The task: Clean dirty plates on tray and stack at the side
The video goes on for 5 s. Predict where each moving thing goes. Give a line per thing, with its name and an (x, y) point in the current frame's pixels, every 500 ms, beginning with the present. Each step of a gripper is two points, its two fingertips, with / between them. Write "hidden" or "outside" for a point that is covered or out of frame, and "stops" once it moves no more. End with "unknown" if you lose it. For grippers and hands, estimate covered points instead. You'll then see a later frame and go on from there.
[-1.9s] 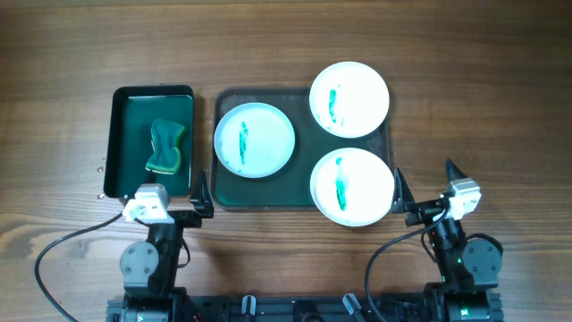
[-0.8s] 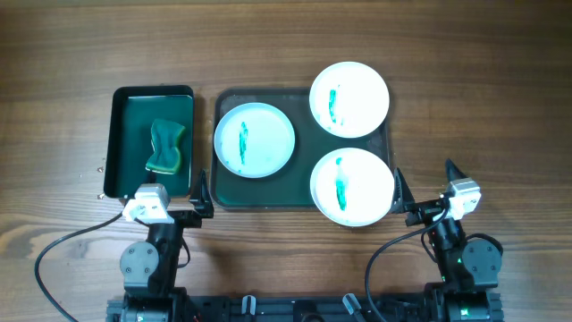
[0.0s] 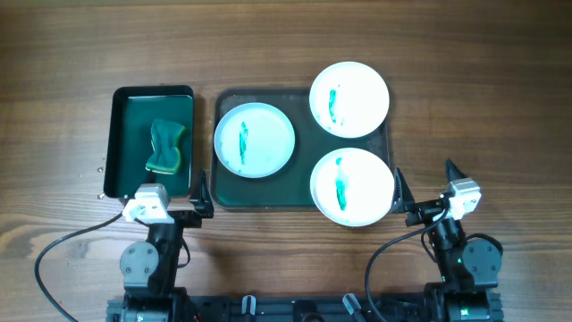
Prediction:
robot's left gripper: (153, 172)/(198, 171) (147, 168)/(195, 167) (138, 141)/(190, 139) (136, 112)/(189, 109) (151, 114)/(201, 110) (143, 134)/(180, 123) (142, 131)/(179, 120) (141, 133)/(173, 122) (155, 142)/(179, 137) (166, 144)/(167, 144) (169, 136)/(169, 136)
robot's right gripper: (399, 169)/(446, 161) (402, 167)/(450, 157) (408, 135)/(458, 127) (396, 97)/(443, 96) (345, 112)/(371, 114) (301, 121)/(318, 122) (290, 138)/(296, 138) (292, 138)/(293, 138) stops

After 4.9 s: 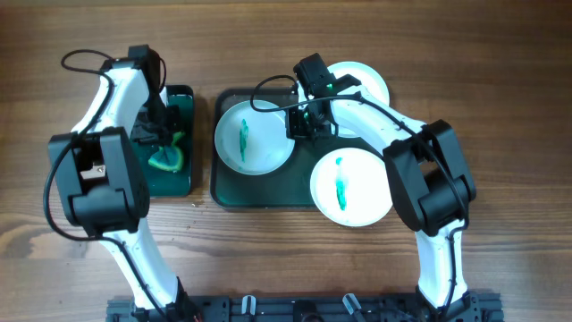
green sponge: (167, 151) (214, 131) (238, 134) (254, 145) (251, 144) (259, 140) (269, 139) (247, 139) (245, 139) (238, 145) (206, 115)
robot's left gripper: (168, 145)/(168, 145) (203, 106)/(204, 106) (240, 133)/(240, 133) (272, 144)/(272, 144) (233, 136)/(233, 136) (260, 129)/(260, 129) (261, 122)/(261, 122) (244, 138)/(244, 138) (275, 129)/(275, 129) (231, 136)/(231, 136) (201, 100)/(201, 100)

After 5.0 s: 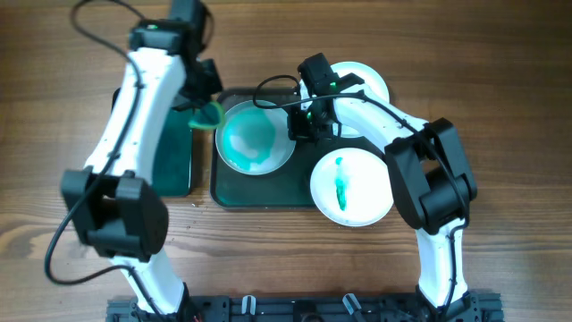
green sponge: (206, 115) (196, 114) (196, 114) (196, 114) (199, 114) (222, 114) (237, 114) stops
light blue plate: (256, 138) (263, 139) (277, 117) (291, 96) (288, 114) (319, 109) (422, 98) (440, 124) (437, 132) stops
robot's left gripper: (201, 100)/(201, 100) (189, 99)/(190, 99) (189, 99)/(190, 99) (190, 99)/(190, 99) (191, 99)/(191, 99) (217, 99)/(217, 99) (235, 99)/(235, 99) stops
robot's right gripper: (292, 138)/(292, 138) (300, 125)/(300, 125) (318, 98)/(318, 98) (318, 89)/(318, 89) (314, 100)/(314, 100) (341, 101)/(342, 101) (479, 109)/(479, 109) (474, 147)/(474, 147) (467, 151)/(474, 156) (402, 172)/(408, 175) (388, 189)/(394, 191)

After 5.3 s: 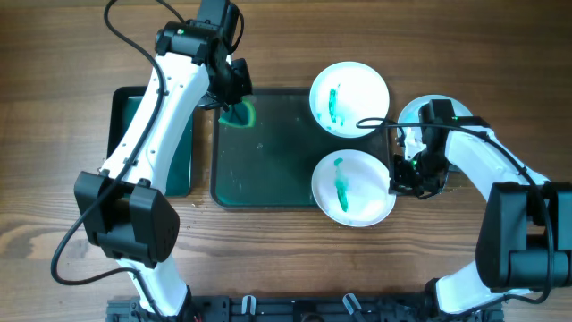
green sponge: (238, 114) (241, 116) (244, 117) (249, 122) (258, 136) (268, 150) (261, 148) (254, 139) (262, 136) (259, 140) (280, 143)
white plate: (354, 188) (323, 172) (292, 157) (267, 145) (265, 147) (263, 149) (264, 144) (264, 141) (263, 146) (262, 150) (261, 155)
robot's left gripper: (235, 98)/(236, 98) (236, 98)/(236, 98) (236, 97)/(236, 97) (249, 117)/(249, 117) (250, 143)/(250, 143) (286, 148)/(286, 148) (236, 151)/(236, 151) (268, 127)/(268, 127) (250, 122)/(250, 122) (256, 139)/(256, 139) (275, 135)/(275, 135)
robot's right gripper: (391, 193)/(392, 193) (380, 175)/(380, 175) (316, 150)/(316, 150) (302, 151)/(303, 151) (302, 152)/(302, 152) (301, 152)/(302, 152) (299, 153)/(299, 153) (300, 151)/(301, 152) (300, 151)/(301, 151) (299, 153)/(300, 153) (298, 159)/(298, 159)

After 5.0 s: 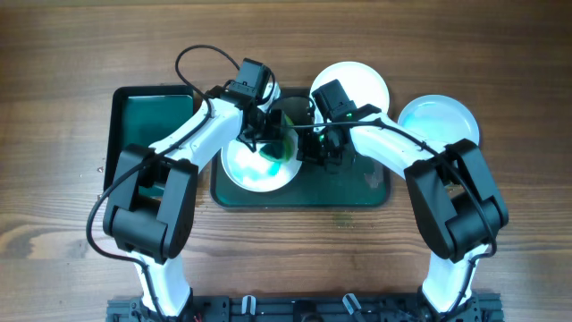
green sponge: (280, 143) (256, 149) (278, 158) (247, 162) (260, 161) (263, 152) (238, 137) (235, 115) stops
white plate: (261, 155) (257, 159) (259, 158) (257, 158) (258, 158) (258, 155) (261, 155) (278, 144) (298, 125) (318, 106) (316, 122)
robot's left gripper: (275, 135)/(275, 135) (243, 142)/(243, 142) (280, 153)/(280, 153) (230, 152)/(230, 152) (278, 160)/(278, 160) (262, 143)/(262, 143) (237, 115)/(237, 115) (233, 100)/(233, 100) stops
robot's right gripper: (298, 159)/(298, 159) (295, 160)/(295, 160) (296, 160)/(296, 160) (294, 160)/(294, 160) (295, 160)/(295, 160) (295, 158)/(295, 158) (295, 159)/(295, 159) (319, 142)/(319, 142) (350, 119)/(350, 118) (352, 106)/(352, 106) (343, 121)/(344, 121)

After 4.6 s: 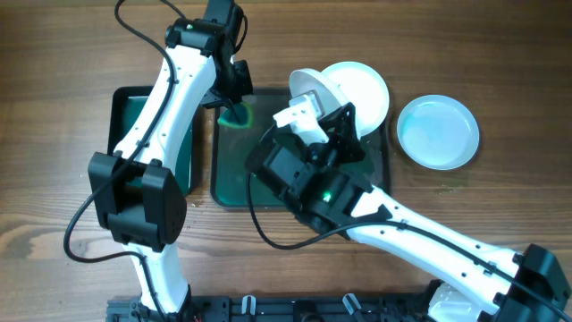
green sponge: (235, 115) (235, 115) (235, 115) (235, 115) (235, 114) (235, 114) (235, 114) (235, 114) (236, 113) (246, 119) (263, 137)
white plate: (322, 102) (315, 127) (350, 118) (428, 120) (442, 124) (440, 128) stops
white plate: (349, 99) (349, 99) (349, 99) (349, 99) (349, 99) (349, 99) (349, 99) (344, 102) (318, 122) (289, 140) (284, 140)
robot's left gripper: (234, 99)/(234, 99) (234, 99)/(234, 99) (234, 99)/(234, 99) (234, 99)/(234, 99) (234, 99)/(234, 99) (234, 99)/(234, 99) (234, 99)/(234, 99) (234, 99)/(234, 99) (234, 98)/(234, 98) (241, 100)/(241, 100) (269, 130)/(269, 130)
robot's right gripper: (351, 105)/(351, 105) (338, 131)/(339, 131) (399, 116)/(399, 116) (480, 139)/(481, 140) (463, 145)/(476, 155) (420, 81)/(439, 86) (383, 92)/(394, 93) (379, 97)/(380, 98) (354, 131)/(354, 131) (321, 138)/(321, 138) (321, 139)/(321, 139)

